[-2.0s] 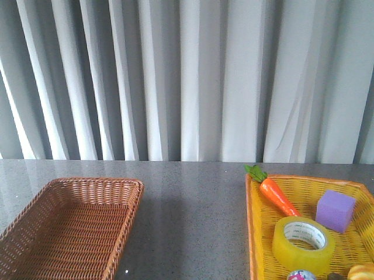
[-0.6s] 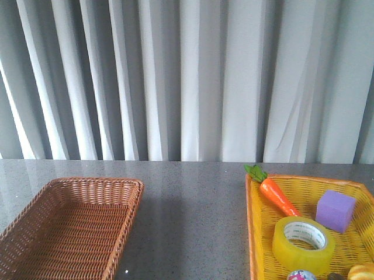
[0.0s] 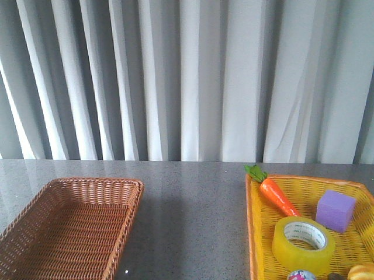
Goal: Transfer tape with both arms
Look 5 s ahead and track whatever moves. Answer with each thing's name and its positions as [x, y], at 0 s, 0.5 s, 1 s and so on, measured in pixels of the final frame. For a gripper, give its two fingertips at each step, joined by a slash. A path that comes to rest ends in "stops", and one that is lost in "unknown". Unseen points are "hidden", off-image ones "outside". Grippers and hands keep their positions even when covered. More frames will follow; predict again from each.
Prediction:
yellow tape roll: [303, 246] [303, 246] [303, 246] [303, 246] [303, 246] [303, 246] [303, 245] [306, 218] [285, 171] [209, 201] [192, 243]
robot's left gripper: outside outside outside outside/[13, 158] outside/[22, 196] outside/[22, 199] outside/[21, 203] outside/[17, 208] outside/[17, 208] outside/[17, 210] outside/[17, 213]
robot's right gripper: outside outside [370, 192]/outside [352, 169]/outside [322, 196]/[354, 197] [312, 235]/[340, 237] [312, 245]/[333, 246] [318, 244]/[328, 245] [305, 162]/[315, 162] [200, 207]/[209, 203] [205, 238]/[213, 234]

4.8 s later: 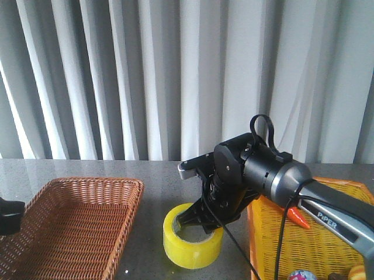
yellow tape roll: [193, 236] [192, 252] stops
robot's left gripper: outside/[17, 212] outside/[17, 213] outside/[18, 215] [22, 209]/[44, 212] [61, 202]/[80, 206] [161, 171]/[177, 176] [165, 210]/[177, 214] [168, 232]/[180, 237] [168, 240]/[183, 246] [170, 242]/[185, 246] [173, 245]/[182, 248]
robot's right gripper: [205, 226]/[214, 223] [199, 234]/[213, 229] [215, 164]/[236, 157] outside outside outside stops

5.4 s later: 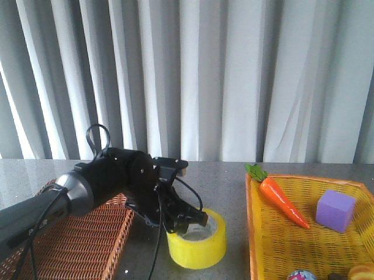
yellow tape roll: [196, 239] [164, 171] [91, 174] [64, 197] [72, 234] [72, 235] stops
robot's left gripper: [177, 227]/[186, 229] [143, 154]/[153, 158] [57, 147]/[68, 149] [47, 201]/[57, 202] [53, 224]/[62, 225] [50, 224]/[66, 227] [46, 189]/[68, 192] [13, 99]/[16, 99] [10, 90]/[10, 90] [10, 90]/[10, 90] outside

